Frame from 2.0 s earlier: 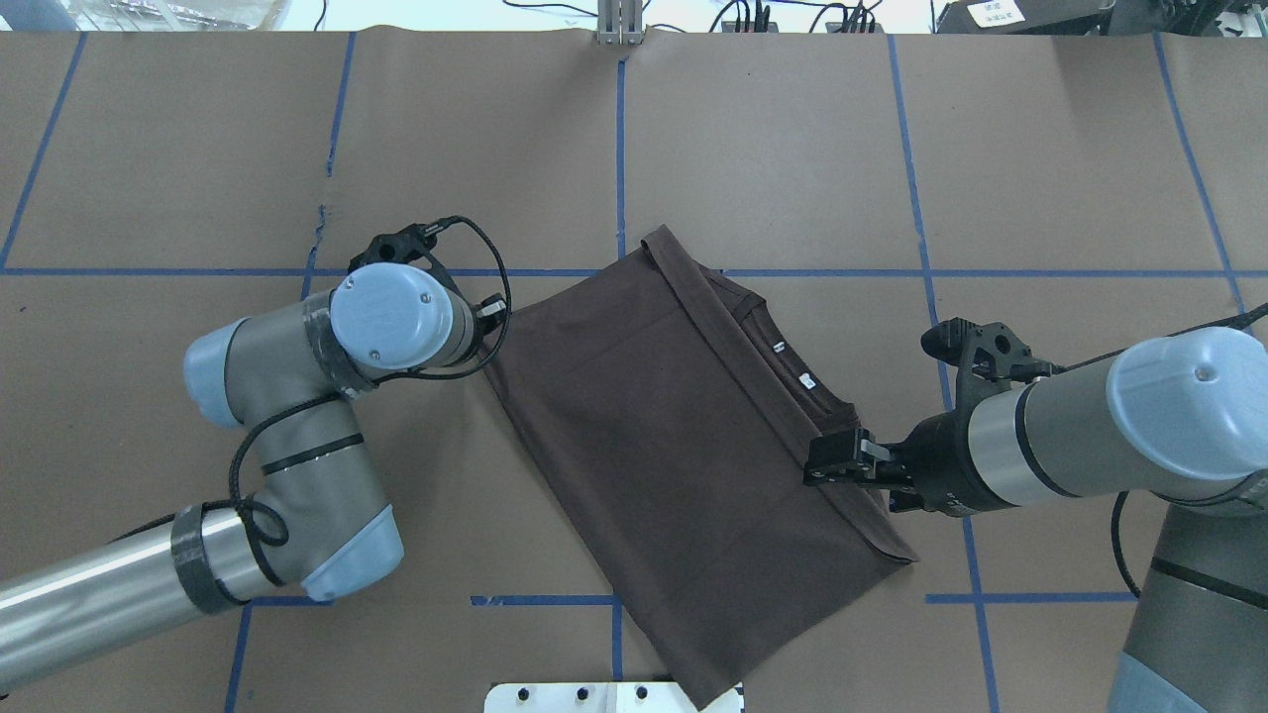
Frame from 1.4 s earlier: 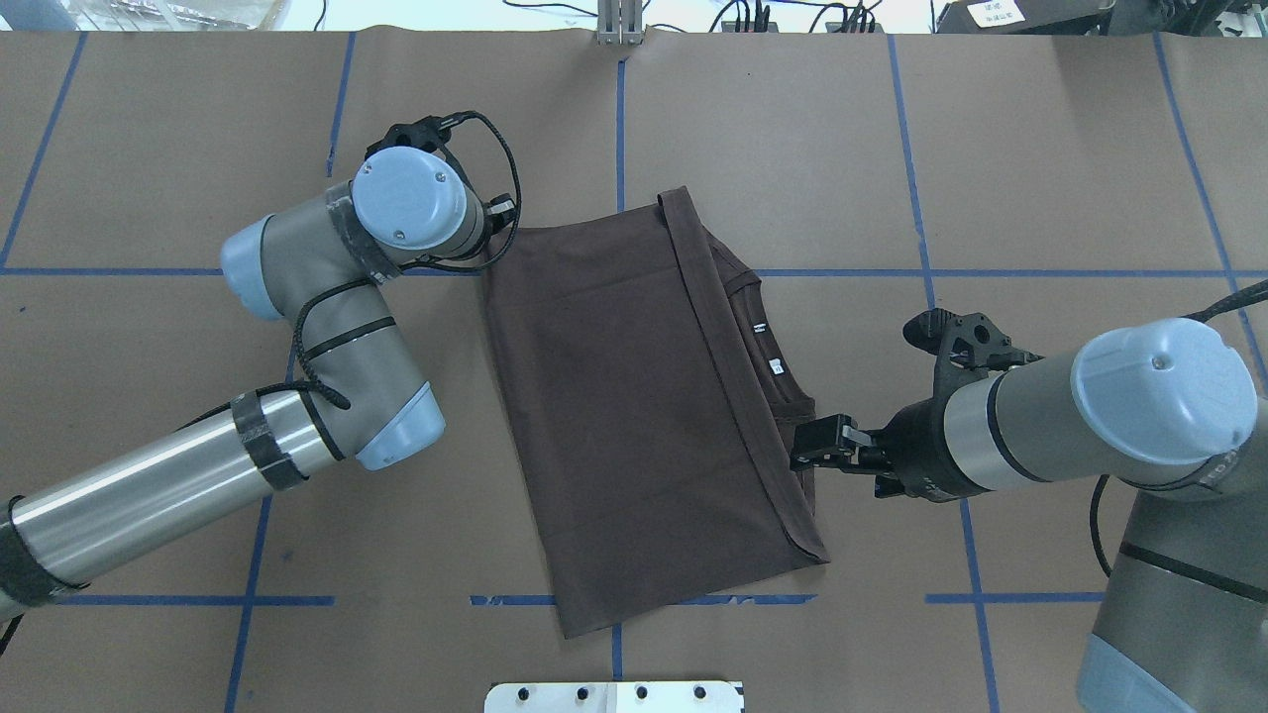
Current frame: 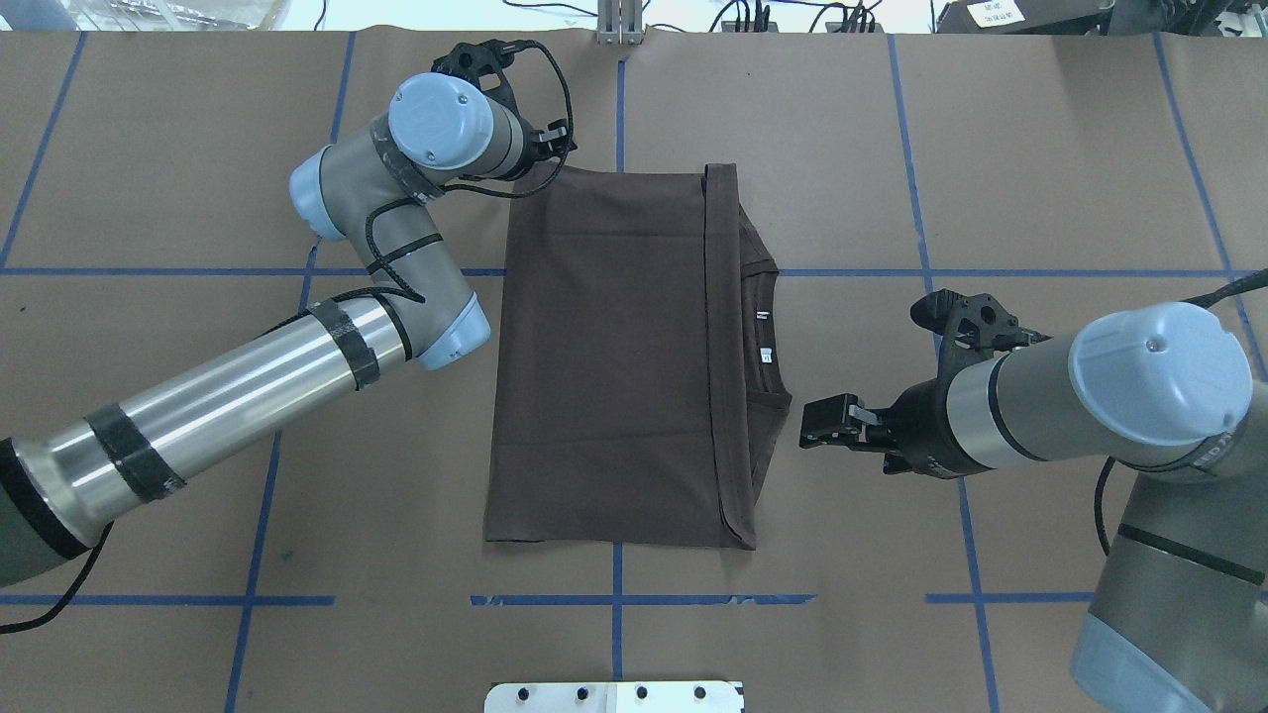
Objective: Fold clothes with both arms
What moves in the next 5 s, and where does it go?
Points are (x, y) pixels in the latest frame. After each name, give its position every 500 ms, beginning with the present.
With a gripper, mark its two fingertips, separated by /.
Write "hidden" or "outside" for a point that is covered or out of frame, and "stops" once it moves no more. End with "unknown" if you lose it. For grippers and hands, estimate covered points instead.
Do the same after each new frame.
robot's left gripper: (512, 167)/(555, 154) (481, 198)/(550, 182) (477, 244)/(552, 229) (475, 268)/(550, 254) (476, 278)/(550, 264) (480, 282)/(553, 266) (482, 283)/(555, 266) (485, 284)/(559, 268) (487, 287)/(560, 271) (466, 343)/(540, 323) (459, 504)/(527, 468)
robot's right gripper: (804, 439)/(881, 464) (778, 426)/(857, 443) (709, 463)/(790, 466) (701, 499)/(779, 495) (709, 508)/(786, 501) (722, 511)/(798, 503) (741, 501)/(817, 492) (789, 498)/(866, 488) (799, 467)/(878, 456) (757, 420)/(838, 409) (734, 426)/(818, 419)

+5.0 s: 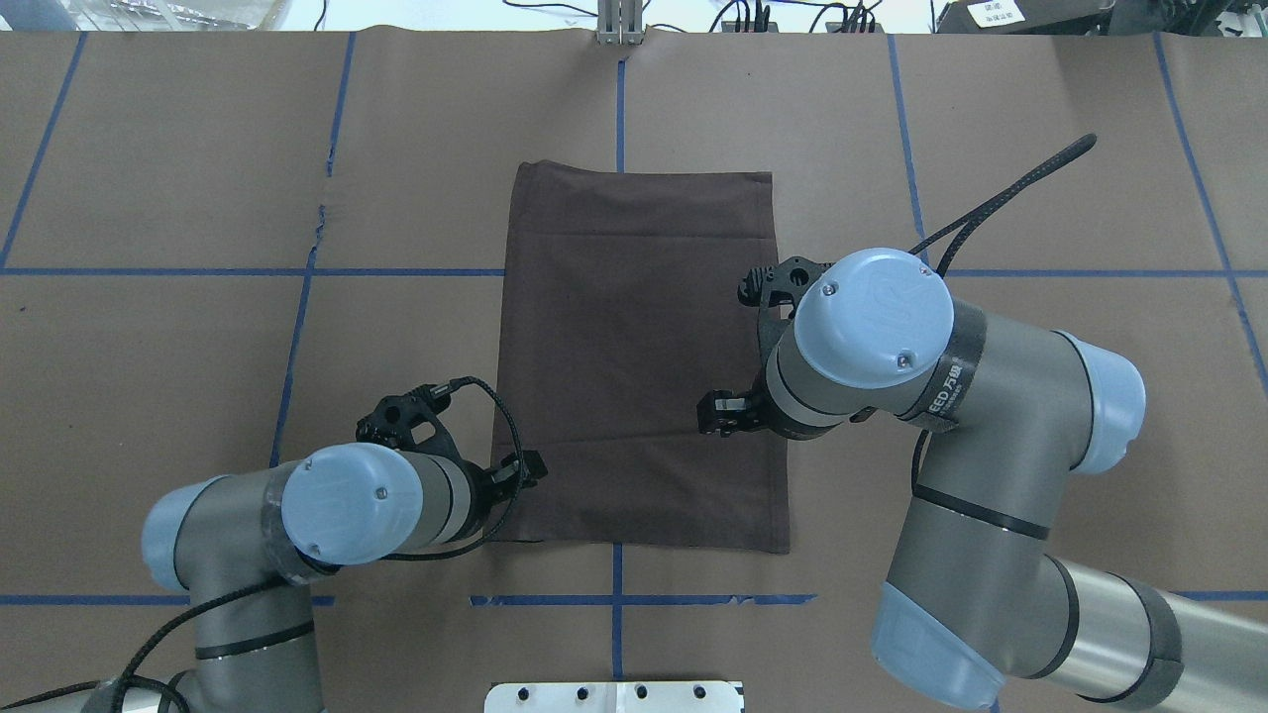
robot's left gripper: (460, 514)/(528, 477) (472, 560)/(532, 524) (474, 557)/(530, 523) (483, 551)/(528, 524) (502, 540)/(521, 528) (513, 531)/(516, 530) stops
robot's right gripper: (732, 427)/(816, 419) (715, 428)/(799, 423) (716, 427)/(801, 421) (719, 426)/(804, 420) (729, 429)/(815, 423) (729, 430)/(814, 425) (703, 443)/(785, 466) (709, 462)/(780, 502) (720, 482)/(788, 522) (726, 490)/(793, 530) (730, 499)/(797, 538)

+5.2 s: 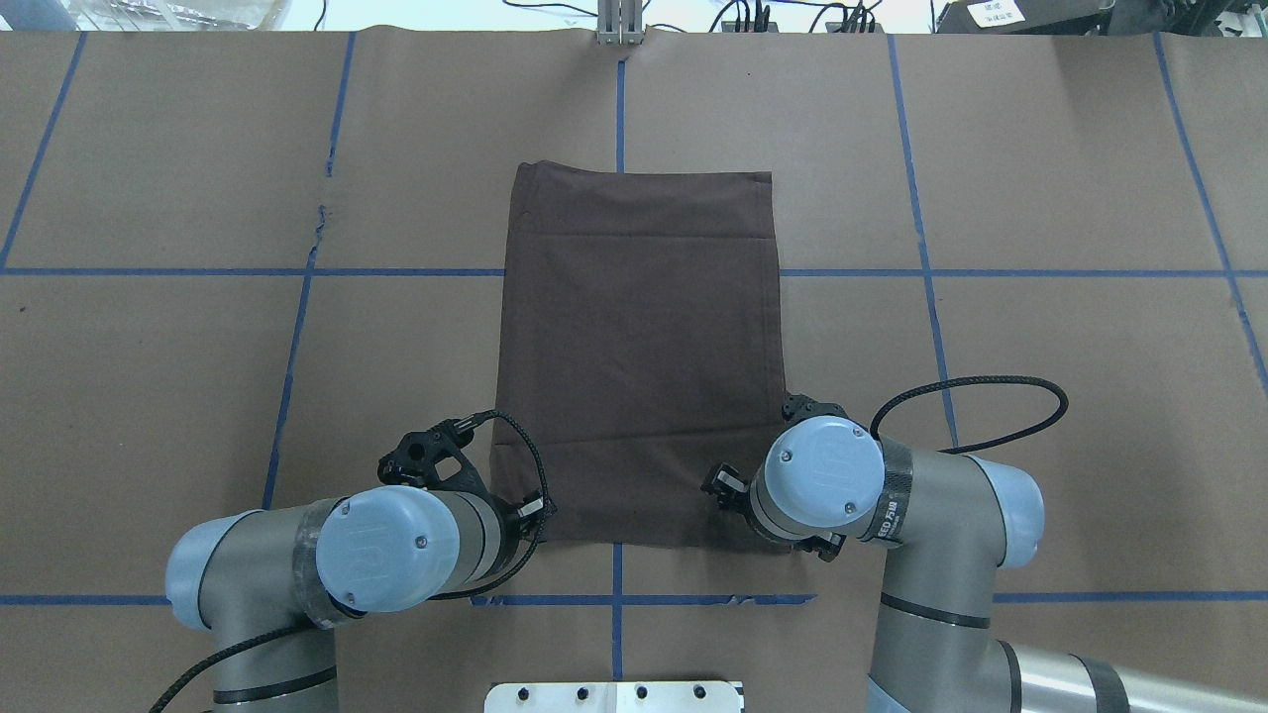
dark brown T-shirt: (638, 358) (638, 358) (638, 358) (638, 358) (638, 358) (638, 358) (633, 374) (621, 427) (613, 440) (615, 390) (614, 366)
robot's left gripper: (517, 529)/(520, 528) (517, 529)/(520, 527) (517, 528)/(520, 527) (517, 528)/(519, 526) (517, 528)/(520, 526) (517, 528)/(519, 527) (520, 546)/(523, 545) (510, 636)/(513, 635) (506, 628)/(509, 626) (494, 474)/(497, 472) (484, 382)/(487, 380)
robot's right gripper: (731, 501)/(798, 539) (730, 501)/(796, 538) (732, 497)/(791, 531) (734, 496)/(777, 520) (745, 502)/(750, 504) (739, 496)/(743, 498) (736, 502)/(740, 504) (749, 539)/(753, 541) (744, 541)/(748, 543) (731, 432)/(735, 434) (724, 330)/(728, 332)

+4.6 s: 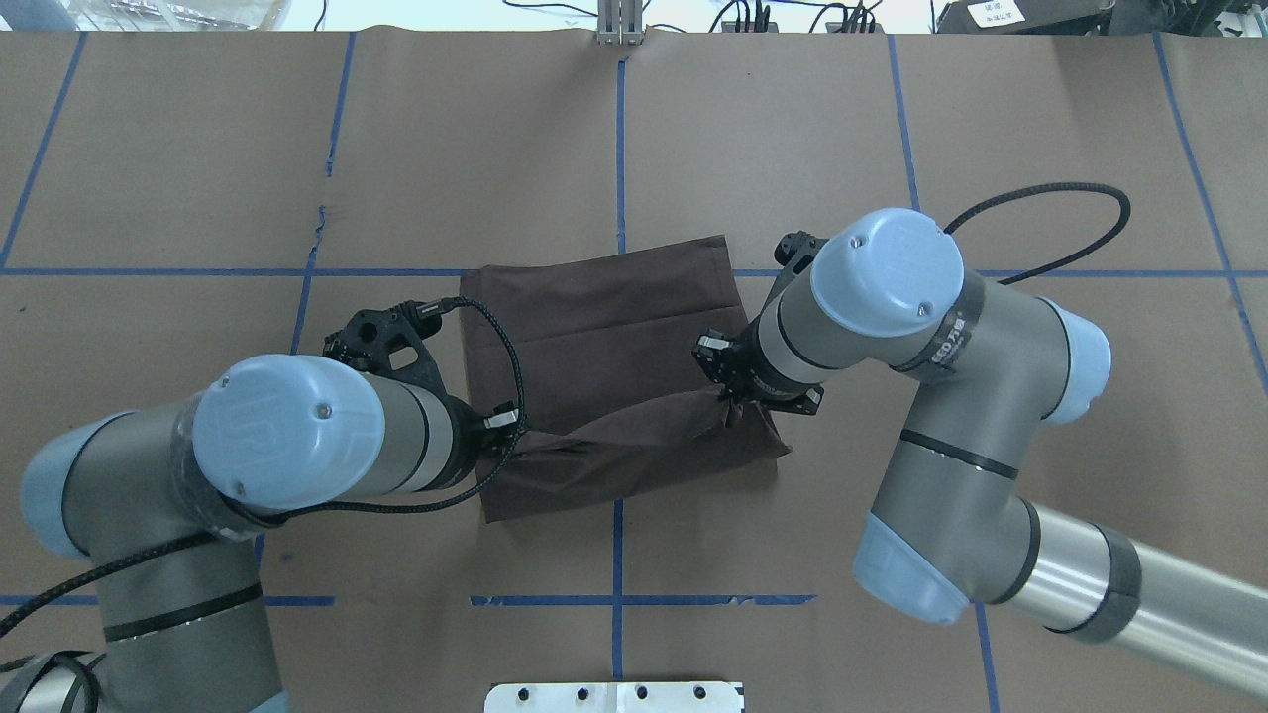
dark brown T-shirt: (616, 378) (613, 363) (610, 347) stops
robot's left gripper: (489, 444)/(492, 442) (489, 367)/(491, 366) (484, 304)/(487, 303) (403, 180)/(447, 165) (356, 163)/(426, 146) (115, 113)/(196, 123) outside outside outside outside outside
robot's right gripper: (728, 402)/(732, 404) (716, 319)/(720, 320) (701, 286)/(705, 288) (702, 181)/(743, 202) (749, 121)/(816, 149) (971, 86)/(1050, 94) (1240, 147)/outside outside outside outside outside

